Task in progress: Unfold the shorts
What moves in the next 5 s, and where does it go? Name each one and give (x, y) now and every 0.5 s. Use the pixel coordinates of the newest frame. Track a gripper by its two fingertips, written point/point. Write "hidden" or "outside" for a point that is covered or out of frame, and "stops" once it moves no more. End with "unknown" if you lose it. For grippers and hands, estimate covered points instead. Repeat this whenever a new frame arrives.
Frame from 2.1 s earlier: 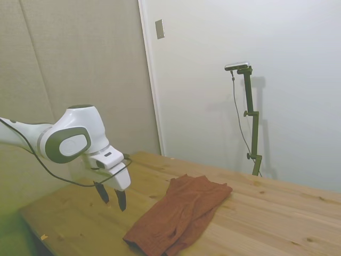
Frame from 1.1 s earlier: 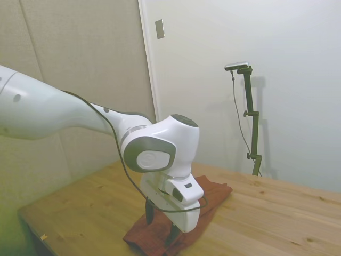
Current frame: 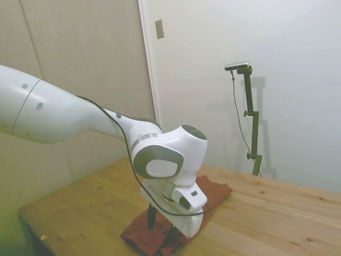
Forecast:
rust-red shorts: (177, 214) (176, 214) (175, 213) (172, 212) (168, 211) (165, 212) (164, 214) stops
gripper: (166, 246)/(151, 230) (162, 241)/(155, 234) (160, 230)/(160, 230) (147, 199)/(147, 199) (131, 192)/(131, 192) (119, 196)/(119, 196) (106, 210)/(106, 210) (104, 214)/(103, 214) (109, 203)/(100, 202) (129, 187)/(113, 184) (184, 188)/(171, 180)

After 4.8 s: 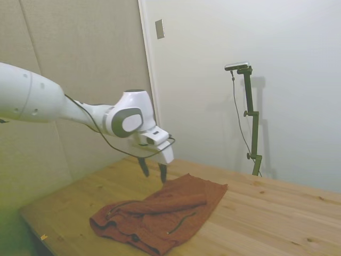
rust-red shorts: (163, 215) (163, 215) (163, 215) (163, 215) (163, 215) (163, 213) (163, 211) (163, 209) (164, 206) (164, 204) (163, 204)
gripper: (161, 180)/(146, 175) (194, 195)/(185, 185) (197, 208)/(191, 197) (197, 208)/(192, 200) (196, 205)/(194, 201) (190, 185)/(190, 185) (175, 166)/(175, 166) (168, 166)/(168, 166) (162, 165)/(162, 165) (157, 165)/(157, 165) (150, 164)/(149, 164)

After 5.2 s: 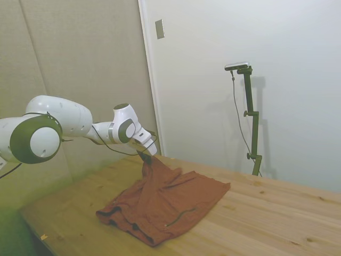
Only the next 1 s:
gripper: (150, 162)/(148, 161) (156, 148)/(148, 145) (158, 166)/(149, 163)

